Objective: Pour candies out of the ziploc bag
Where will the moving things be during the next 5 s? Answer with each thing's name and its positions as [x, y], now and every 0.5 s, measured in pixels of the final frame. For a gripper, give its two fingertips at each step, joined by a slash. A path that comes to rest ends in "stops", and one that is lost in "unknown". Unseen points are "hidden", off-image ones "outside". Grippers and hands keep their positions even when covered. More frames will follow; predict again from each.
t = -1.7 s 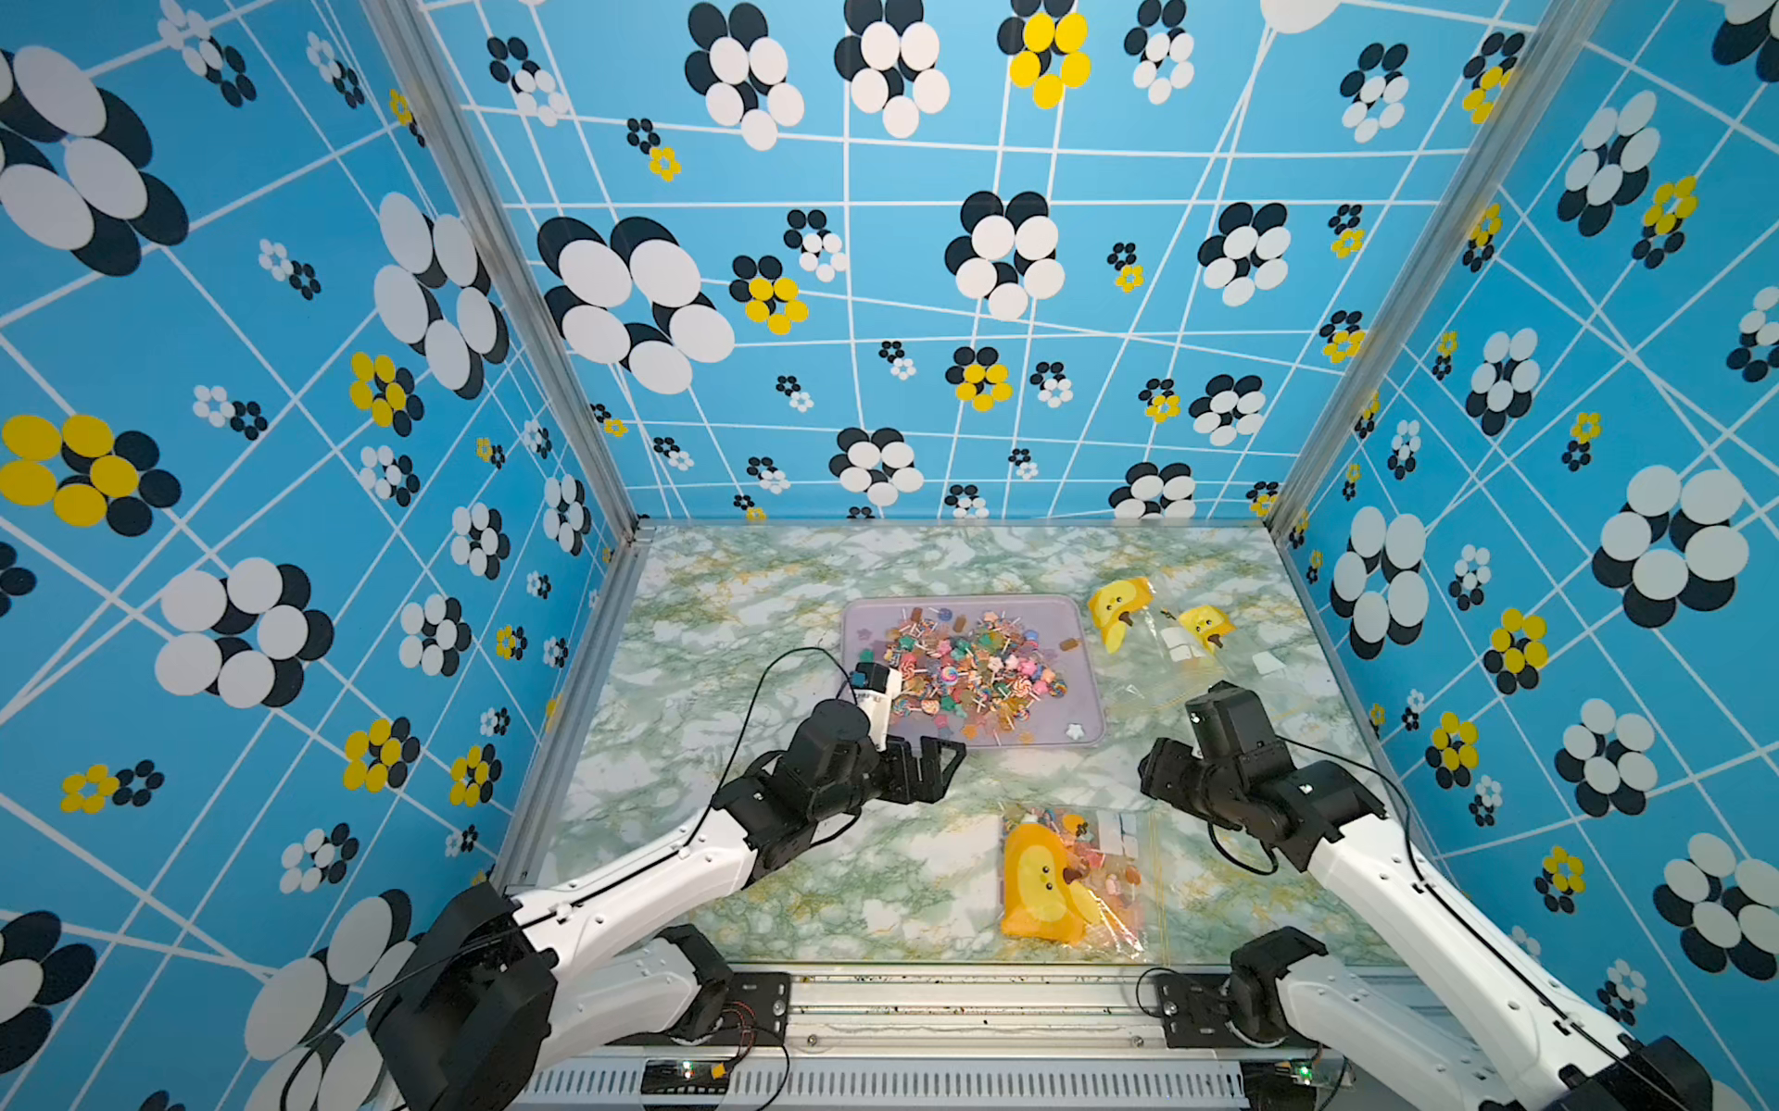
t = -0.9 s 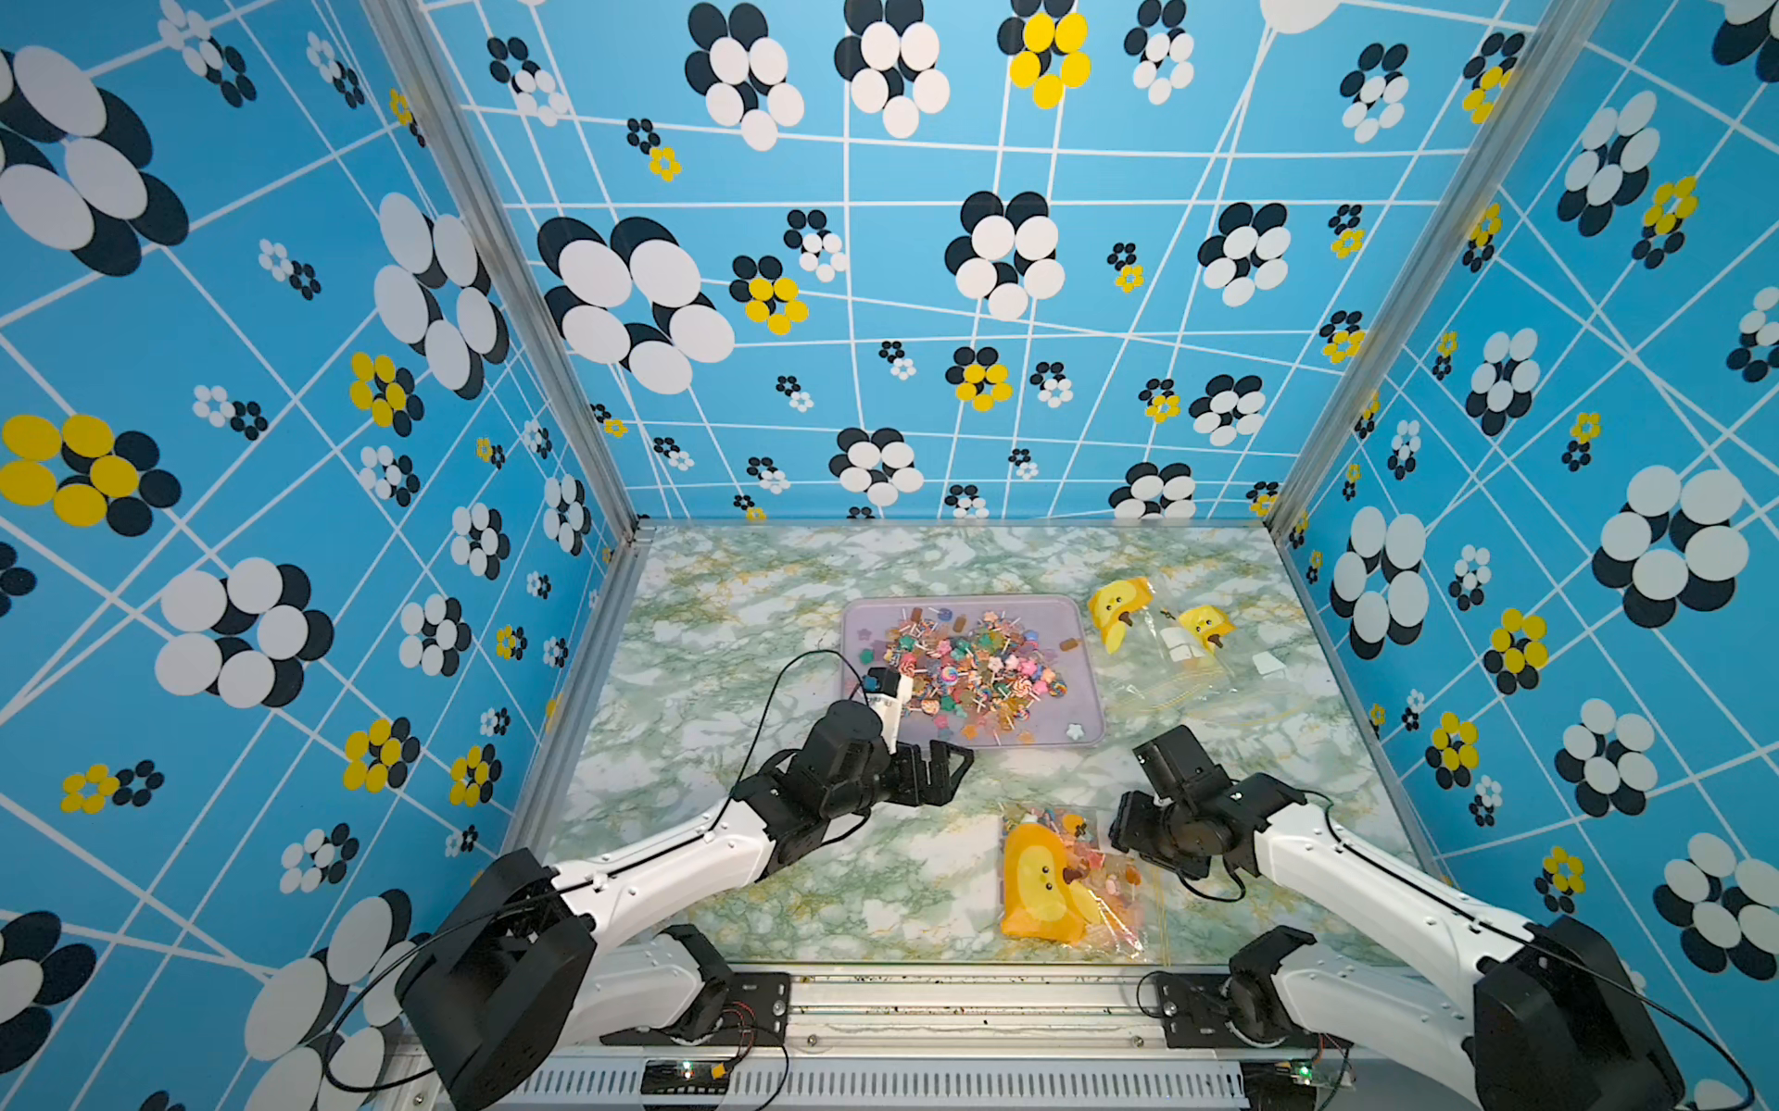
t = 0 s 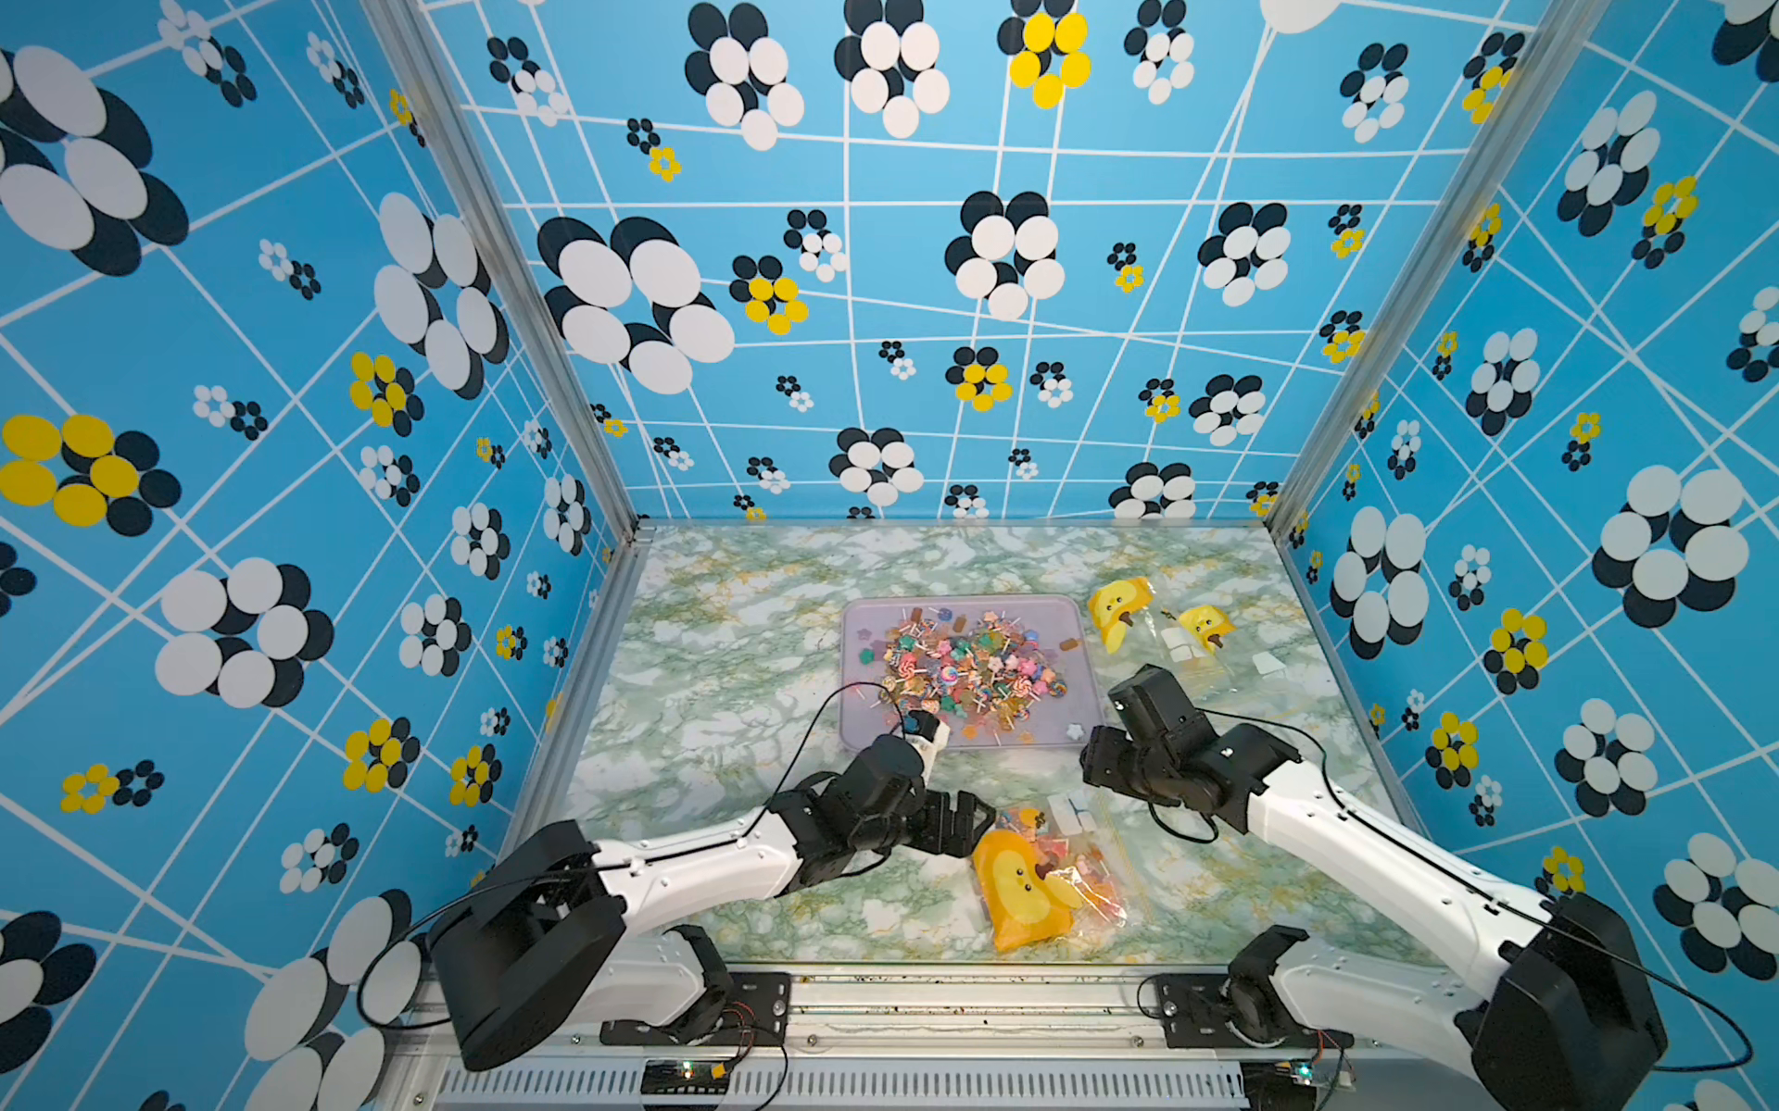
ziploc bag with yellow duck print: [1048, 872] [1035, 861] [1023, 849] [998, 840] [992, 839] stops
robot's left gripper: [937, 803]/[994, 816] [973, 846]/[1020, 858] [974, 832]/[979, 832] [934, 783]/[950, 784] [989, 799]/[1031, 816] [967, 822]/[1005, 834] [970, 823]/[979, 826] [962, 822]/[980, 828] [978, 789]/[1009, 801] [1015, 800]/[1036, 807] [1044, 802]/[1060, 807]
robot's right gripper: [1083, 758]/[1125, 770] [1101, 790]/[1145, 802] [1100, 801]/[1143, 814] [1098, 806]/[1115, 811] [1096, 817]/[1118, 824] [1095, 807]/[1125, 817] [1068, 809]/[1086, 815] [1030, 812]/[1045, 817] [1043, 818]/[1047, 819] [1055, 818]/[1067, 822] [1059, 824]/[1070, 828]

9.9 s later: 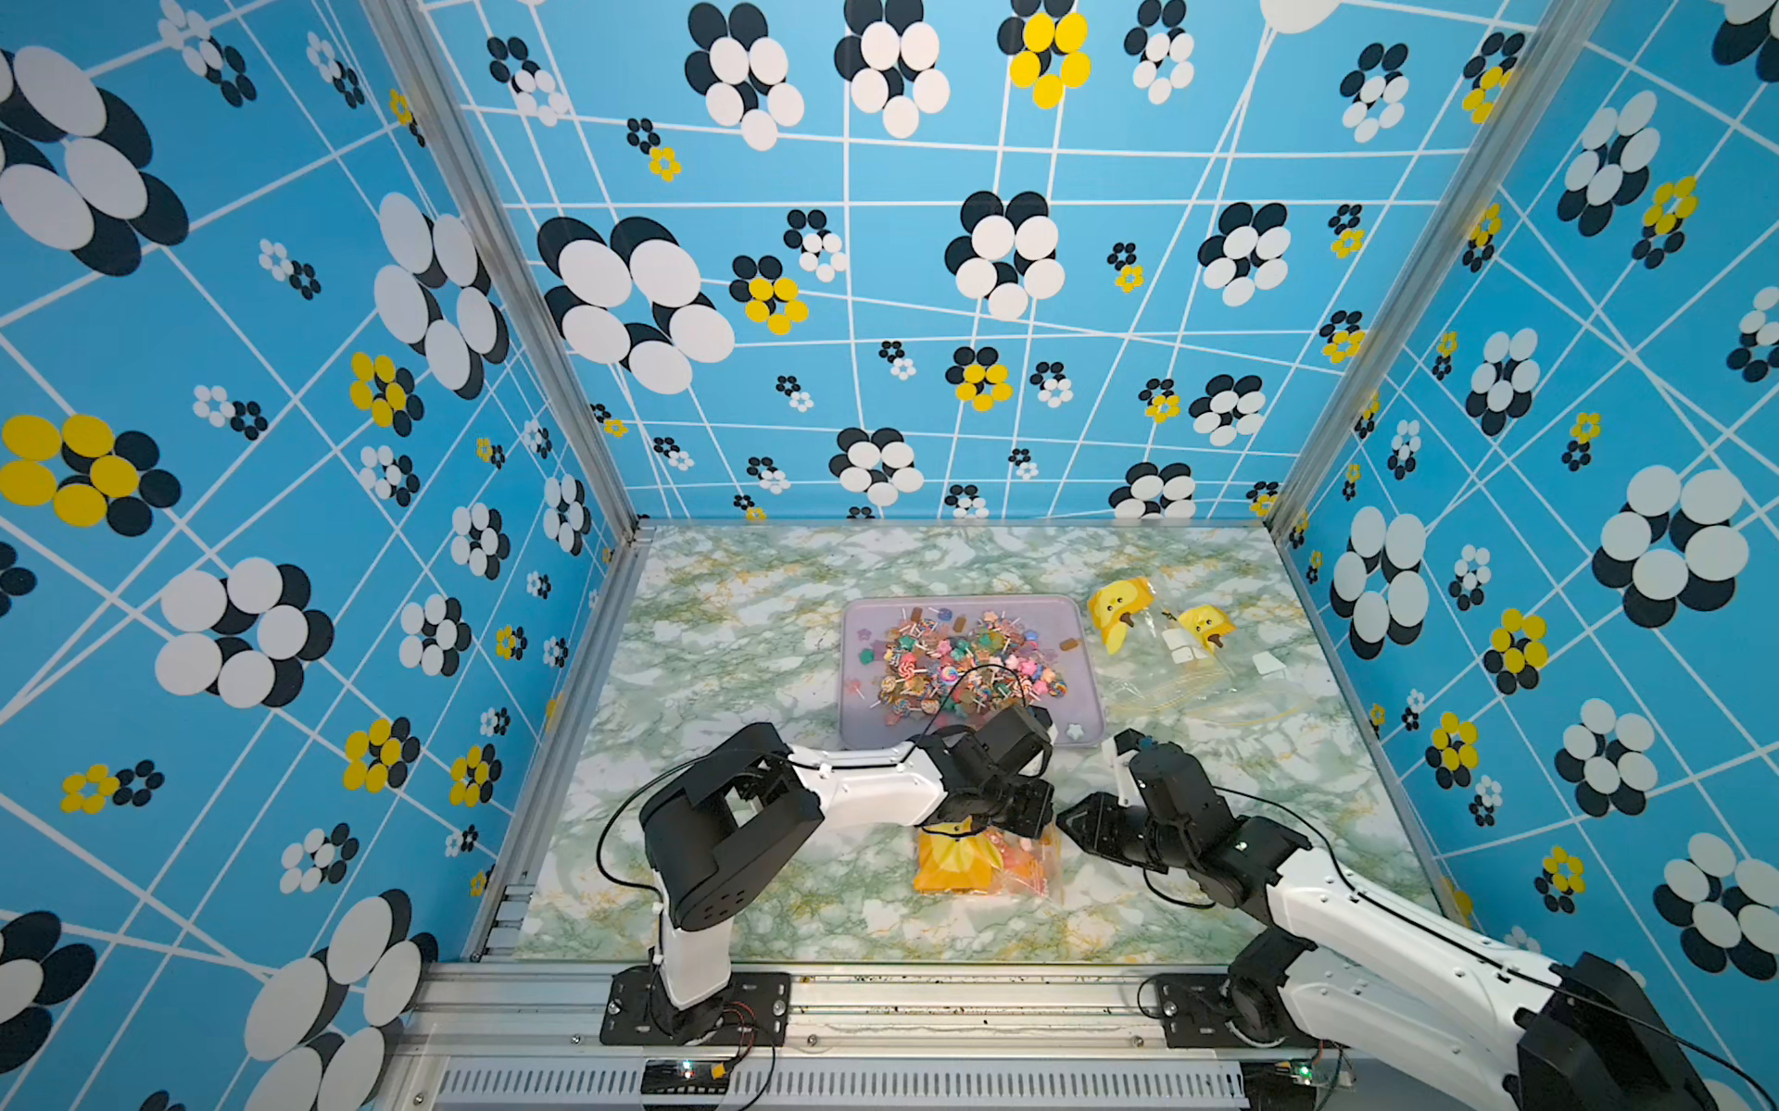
robot's left gripper: [1041, 814]/[1052, 818] [1047, 811]/[1058, 815] [1049, 810]/[1060, 814] [1056, 816]/[1067, 820] [1042, 818]/[1059, 826] [1047, 819]/[1067, 827] [1061, 825]/[1065, 826] [1017, 797]/[1018, 797] [993, 750]/[994, 750] [987, 743]/[994, 746] [939, 708]/[985, 725]
robot's right gripper: [1059, 821]/[1073, 826] [1057, 826]/[1070, 831] [1055, 828]/[1067, 833] [1059, 829]/[1060, 830] [1061, 825]/[1062, 825] [1063, 825]/[1064, 825] [1066, 824]/[1067, 824] [1068, 819]/[1070, 820] [1070, 813]/[1071, 814] [1068, 804]/[1074, 806] [1072, 785]/[1097, 790]

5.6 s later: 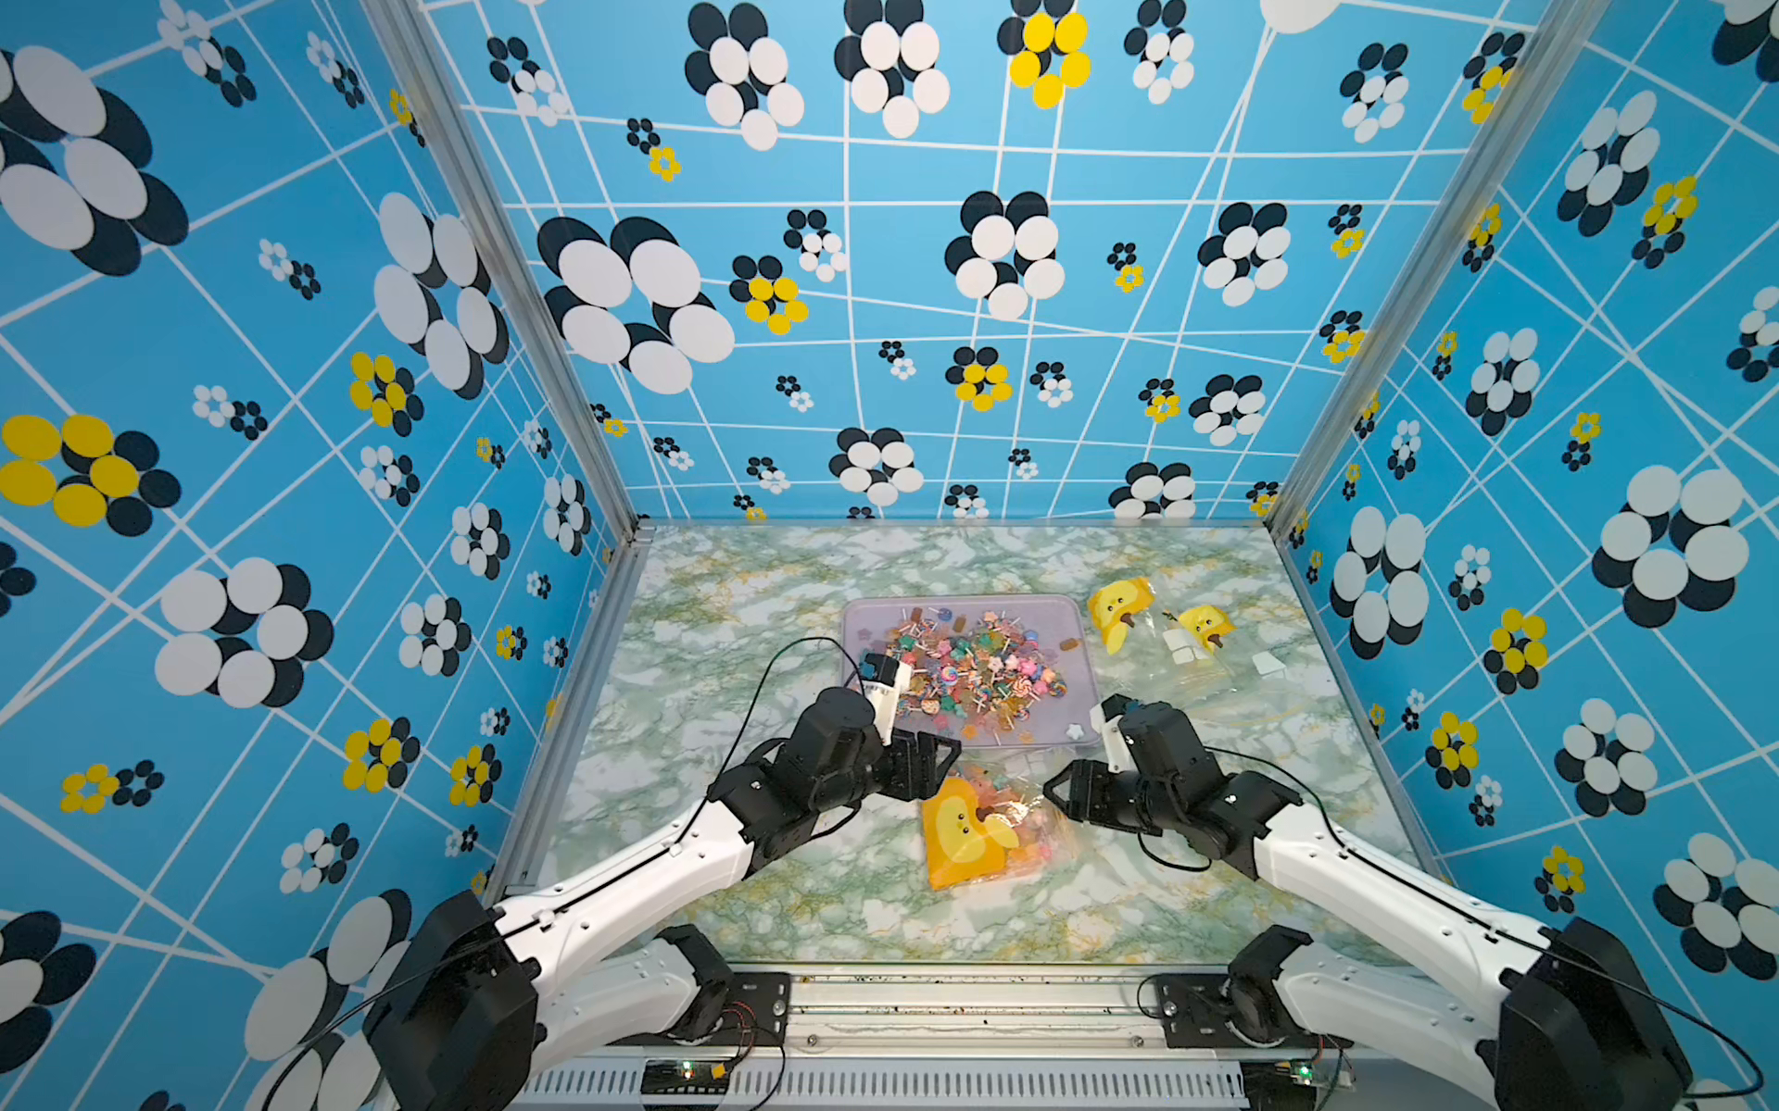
ziploc bag with yellow duck print: [992, 825] [997, 812] [1011, 789] [1008, 755] [1006, 737] [1004, 726] [991, 717] [982, 714] [961, 695] [940, 675] [933, 664]
robot's left gripper: [915, 739]/[959, 747] [904, 768]/[947, 772] [896, 782]/[936, 776] [932, 772]/[962, 763] [957, 765]/[981, 756] [962, 762]/[984, 753] [969, 759]/[980, 754] [967, 751]/[971, 749] [948, 715]/[951, 714] [921, 706]/[924, 705] [902, 690]/[905, 690]
robot's right gripper: [1046, 790]/[1076, 797] [1034, 759]/[1035, 759] [1023, 726]/[1024, 726] [1015, 698]/[1016, 698] [1005, 674]/[1006, 674] [996, 664]/[997, 664] [979, 651]/[980, 651] [970, 653]/[971, 653] [942, 630]/[943, 629] stops

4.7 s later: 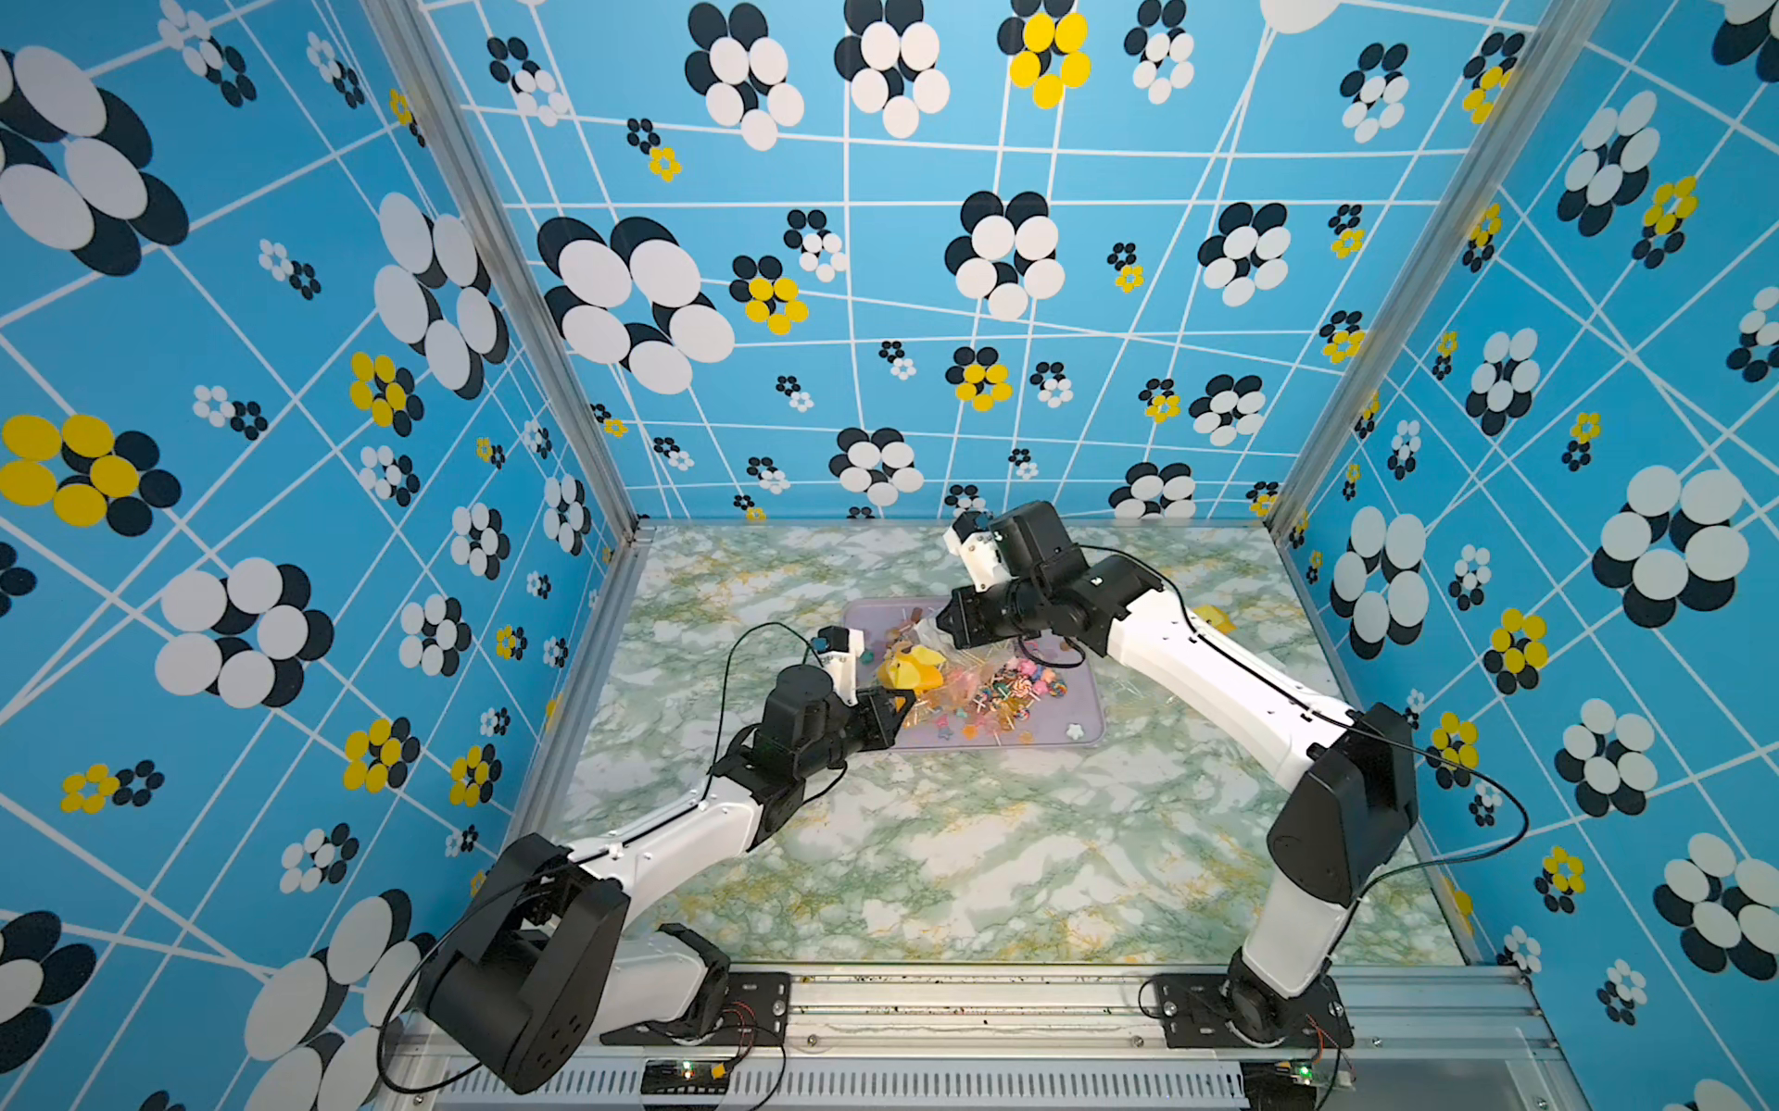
robot's left gripper: [910, 696]/[913, 695] [900, 677]/[904, 676] [898, 657]/[902, 657] [897, 649]/[900, 649] [897, 631]/[901, 631] [899, 617]/[903, 618] [902, 606]/[906, 607] [906, 600]/[910, 601] [908, 592]/[912, 593] stops

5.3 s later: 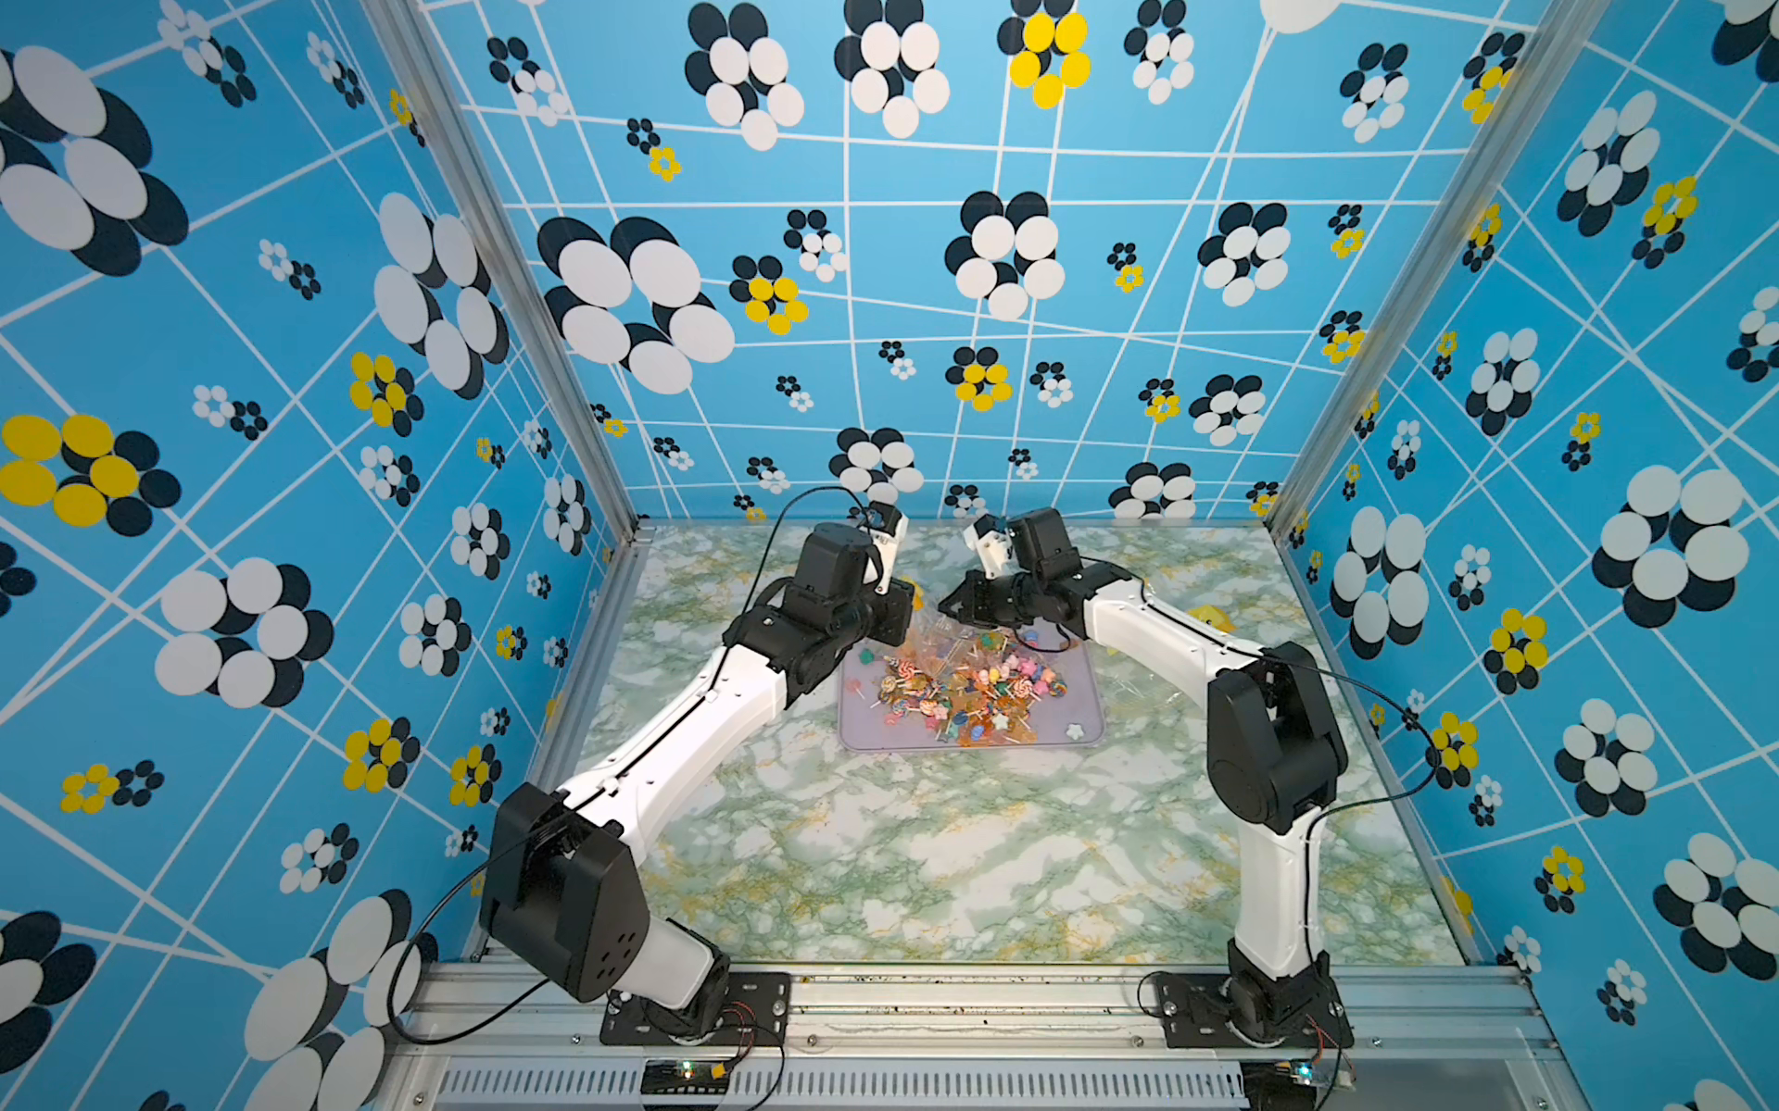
ziploc bag with yellow duck print: [937, 642] [929, 640] [923, 637] [917, 633] [911, 630] [907, 631] [903, 632] [899, 633] [891, 635] [881, 636] [871, 636]
robot's left gripper: [902, 587]/[906, 588] [901, 580]/[905, 582] [898, 580]/[903, 581] [897, 577]/[901, 579] [898, 569]/[902, 571] [898, 569]/[902, 570] [897, 570]/[901, 572] [891, 564]/[908, 572] [884, 560]/[908, 572] [762, 574]/[823, 566] [767, 622]/[810, 585]
robot's right gripper: [940, 608]/[941, 608] [932, 601]/[933, 601] [921, 604]/[921, 605] [914, 602]/[915, 602] [912, 597]/[913, 597] [910, 596]/[911, 596] [906, 598]/[906, 598] [911, 603]/[911, 603] [915, 611]/[916, 611] stops

